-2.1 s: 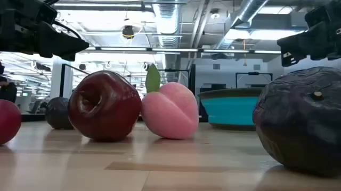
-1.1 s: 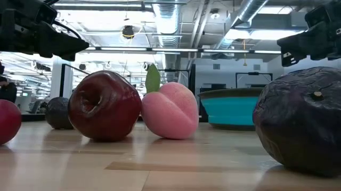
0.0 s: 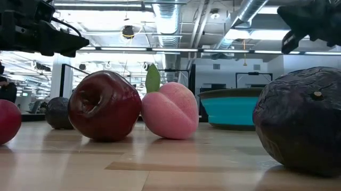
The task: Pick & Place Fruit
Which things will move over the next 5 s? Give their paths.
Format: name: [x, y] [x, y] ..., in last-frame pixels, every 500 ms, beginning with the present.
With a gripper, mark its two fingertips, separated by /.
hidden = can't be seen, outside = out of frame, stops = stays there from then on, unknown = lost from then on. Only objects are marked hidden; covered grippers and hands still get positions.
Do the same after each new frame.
teal collapsible colander: [242, 109] [242, 109] [242, 109] [234, 97] [223, 81] [212, 66] [162, 71] [138, 77] [131, 82] [121, 90] [130, 86]
dark avocado: [62, 113] [62, 113] [62, 113] [62, 113] [62, 113] [62, 113] [54, 113] [48, 113] [43, 113] [40, 113] [40, 113]
robot's left gripper: [89, 44]/[86, 43] [90, 39]/[86, 38] [90, 37]/[86, 36] [90, 37]/[87, 33] [90, 35]/[87, 31] [113, 39]/[112, 35] [134, 27]/[130, 9] [116, 60]/[120, 48] [114, 61]/[118, 53] [118, 56]/[118, 56] [128, 47]/[128, 47]
robot's right gripper: [278, 11]/[277, 11] [256, 45]/[256, 45] [281, 77]/[285, 78] [259, 89]/[270, 92] [261, 103]/[263, 104] [232, 58]/[233, 59] [186, 55]/[187, 56] [169, 59]/[170, 60] [169, 58]/[169, 58] [166, 53]/[174, 59] [186, 54]/[197, 59]

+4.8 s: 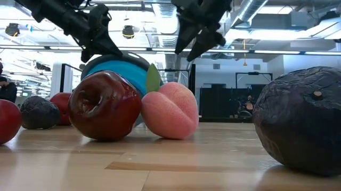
teal collapsible colander: [121, 91] [142, 77] [161, 88] [163, 94] stops
pink peach with leaf: [169, 110] [169, 110] [169, 110] [169, 110] [169, 110] [169, 110] [190, 110] [204, 111] [197, 111] [205, 110] [195, 110]
robot's left gripper: [122, 57]/[122, 57] [144, 49]/[144, 49] [154, 73]/[155, 72] [150, 86]/[153, 81] [149, 63]/[151, 55] [127, 19]/[123, 9] [117, 32]/[113, 23] [118, 40]/[115, 31] stops
robot's right gripper: [177, 53]/[188, 60] [189, 52]/[199, 55] [189, 51]/[197, 54] [185, 49]/[194, 53] [174, 24]/[176, 44] [178, 71]/[174, 93] [158, 79]/[158, 97] [164, 107]/[162, 117] [177, 85]/[175, 104] [193, 86]/[202, 114] [192, 87]/[205, 114]

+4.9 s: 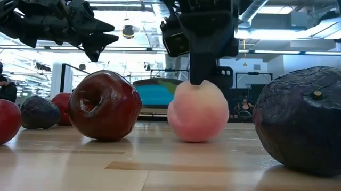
pink peach with leaf: [198, 110] [185, 111] [161, 63] [139, 43] [130, 48] [130, 50] [129, 47] [128, 45] [129, 50] [135, 56] [144, 59]
robot's left gripper: [119, 39]/[115, 31] [119, 39]/[115, 31] [119, 42]/[115, 34] [114, 0]/outside [126, 32]/[112, 19] [130, 46]/[121, 40] [129, 43]/[119, 37] [129, 42]/[119, 36] [129, 43]/[119, 35] [129, 46]/[120, 27] [128, 61]/[134, 41]
robot's right gripper: [194, 87]/[205, 114] [171, 105]/[193, 129] [167, 85]/[178, 109] [127, 23]/[135, 40] [120, 46]/[132, 57] [119, 41]/[131, 55] [118, 39]/[130, 55] [118, 40]/[131, 56] [119, 42]/[130, 55] [126, 57]/[138, 65] [135, 57]/[150, 58]

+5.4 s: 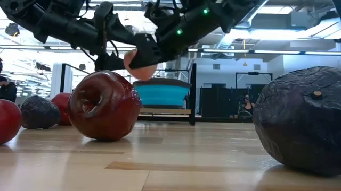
pink peach with leaf: [141, 64] [140, 59] [141, 59] [141, 57] [142, 44] [155, 64] [163, 76] hidden hidden hidden hidden
robot's left gripper: [136, 67]/[142, 46] [141, 70]/[149, 49] [143, 68]/[149, 51] [143, 67]/[149, 49] [145, 55]/[149, 35] [162, 62]/[170, 52] [159, 91]/[170, 85] [161, 92]/[172, 85] [158, 92]/[170, 86] [160, 92]/[172, 84] [161, 91]/[173, 83]
robot's right gripper: [132, 66]/[146, 64] [130, 61]/[145, 59] [129, 60]/[145, 58] [132, 70]/[150, 65] [158, 85]/[175, 79] [159, 74]/[181, 73] [156, 72]/[179, 72] [154, 69]/[177, 71] stops

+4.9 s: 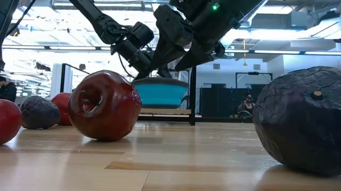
dark red apple: [104, 106] [104, 106] [104, 106] [104, 106] [104, 106] [104, 106] [104, 106] [104, 106] [113, 106] [162, 108] [231, 111]
robot's left gripper: [160, 91]/[173, 83] [162, 90]/[174, 81] [162, 90]/[174, 80] [164, 87]/[176, 77] [164, 90]/[175, 78] [167, 62]/[175, 50] [143, 12]/[142, 2] [111, 42]/[104, 27] [92, 61]/[85, 37] [87, 64]/[78, 37] [88, 63]/[79, 36]
robot's right gripper: [152, 68]/[175, 71] [152, 68]/[175, 71] [152, 68]/[175, 70] [152, 67]/[175, 70] [151, 66]/[175, 69] [151, 66]/[174, 69] [132, 25]/[141, 55] [110, 30]/[115, 52] [127, 75]/[100, 62] [120, 107]/[94, 85] [116, 100]/[103, 90]

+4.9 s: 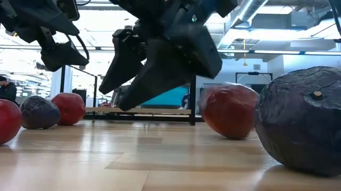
dark red apple: [231, 111] [230, 111] [208, 111] [214, 111] [204, 110] [179, 108] [139, 106] [161, 105] [172, 108] [165, 106] [180, 106]
robot's left gripper: [88, 63]/[79, 36] [88, 62]/[79, 35] [88, 62]/[79, 35] [89, 62]/[80, 35] [90, 61]/[82, 34] [96, 52]/[85, 25] [92, 34]/outside [117, 68]/[102, 14] [115, 101]/[123, 35] [123, 118]/[130, 60] [131, 113]/[135, 62]
robot's right gripper: [120, 107]/[103, 93] [161, 50]/[153, 64] [238, 58]/[226, 59] [255, 51]/[242, 56] [234, 77]/[212, 84] [241, 104]/[208, 99] [205, 76]/[178, 79] [218, 81]/[201, 93] [197, 42]/[196, 95] [173, 66]/[172, 122] [147, 110]/[153, 145]

